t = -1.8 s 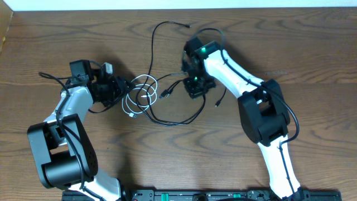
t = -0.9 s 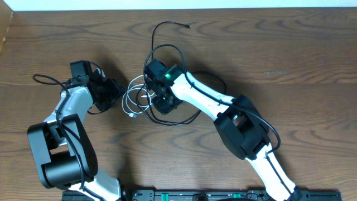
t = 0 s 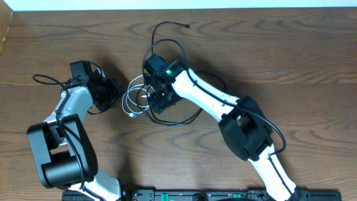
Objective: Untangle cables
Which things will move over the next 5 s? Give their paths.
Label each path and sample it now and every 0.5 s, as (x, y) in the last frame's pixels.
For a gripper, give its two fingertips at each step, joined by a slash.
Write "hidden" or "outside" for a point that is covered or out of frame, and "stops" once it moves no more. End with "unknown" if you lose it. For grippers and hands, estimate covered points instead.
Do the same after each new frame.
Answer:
white cable: (140, 95) (140, 95) (140, 94) (138, 94) (136, 94) (136, 94) (136, 94) (136, 94) (141, 94) (145, 94) (149, 94)
black cable with long tail: (169, 81) (169, 81) (168, 79) (165, 77) (163, 75) stops
looped black cable: (180, 98) (180, 98) (179, 97) (173, 95) (169, 93) stops
robot's right gripper: (154, 110)/(167, 101) (145, 121)/(153, 113) (152, 115)/(152, 115) (138, 100)/(138, 100) (125, 104)/(138, 94) (137, 93)/(147, 86) (139, 93)/(146, 88) (146, 93)/(146, 93) (150, 84)/(150, 84) (158, 88)/(166, 81) (159, 96)/(174, 86)

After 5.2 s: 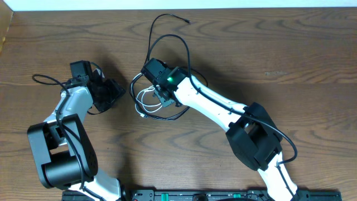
robot's right gripper: (167, 96)/(178, 90) (162, 97)/(169, 95) (165, 96)/(171, 96) (156, 99)/(161, 100) (159, 95)/(165, 96) (156, 95)/(162, 95) (152, 90)/(157, 91) (145, 93)/(150, 94) (151, 95)/(151, 95) (154, 97)/(154, 97) (155, 92)/(155, 92)

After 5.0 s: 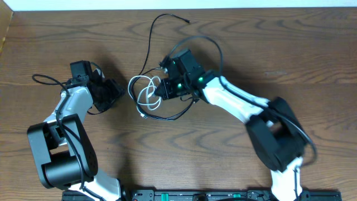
white cable: (146, 93) (153, 88) (162, 85) (172, 84) (189, 71) (200, 61) (227, 69) (251, 75) (265, 86) (265, 88) (261, 88)
looped black cable: (169, 93) (169, 93) (169, 93) (170, 93) (175, 91) stops
robot's right gripper: (155, 92)/(155, 92) (152, 81)/(152, 81) (159, 79)/(159, 79) (169, 71)/(169, 71) (191, 51)/(191, 51) (212, 34)/(212, 34) (247, 33)/(247, 33) (274, 46)/(274, 46) (293, 62)/(293, 62) (293, 72)/(293, 72) (278, 78)/(285, 80)

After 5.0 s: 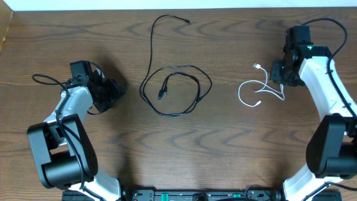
white cable: (261, 88) (258, 87) (252, 89) (251, 89) (250, 89) (252, 89) (257, 89) (267, 90) (293, 100) (329, 116) (330, 116)
robot's right gripper: (278, 78)/(285, 80) (257, 76)/(282, 83) (245, 77)/(270, 81) (241, 79)/(256, 79) (231, 76)/(247, 76) (228, 83)/(245, 82) (238, 95)/(242, 94) (258, 94)/(258, 94) (282, 95)/(282, 95) (318, 108)/(320, 109) (316, 110)/(327, 117)

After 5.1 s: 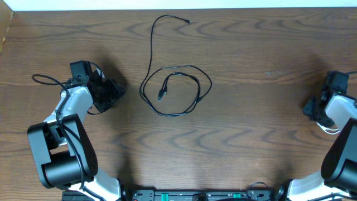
robot's left gripper: (115, 99)/(124, 90) (115, 99)/(124, 90) (115, 99)/(125, 90) (115, 99)/(125, 90) (124, 93)/(124, 93) (134, 92)/(136, 90) (144, 95)/(152, 89) (138, 96)/(148, 89) (136, 96)/(146, 89) (138, 98)/(143, 95) (139, 98)/(142, 96)
robot's right gripper: (313, 113)/(324, 119) (305, 102)/(311, 106) (291, 101)/(291, 101) (277, 97)/(277, 97) (269, 101)/(269, 101) (253, 100)/(253, 100) (233, 103)/(233, 103) stops

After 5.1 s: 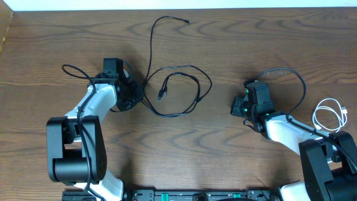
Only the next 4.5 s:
black cable with long tail: (167, 75) (167, 75) (168, 76) (162, 79) (155, 82) (147, 84) (143, 85) stops
looped black cable: (176, 90) (176, 90) (177, 91) (175, 92) (172, 92) (170, 93) stops
robot's left gripper: (140, 98)/(142, 97) (140, 98)/(141, 98) (143, 97)/(144, 97) (137, 96)/(137, 96) (122, 97)/(123, 97) (107, 100)/(108, 99) stops
robot's right gripper: (234, 102)/(235, 102) (234, 102)/(235, 102) (234, 102)/(235, 102) (234, 102)/(235, 103) (234, 102)/(234, 102) (234, 102)/(234, 102) (234, 101)/(234, 101) (215, 98)/(221, 98) (210, 93)/(216, 94) (207, 91)/(213, 92)

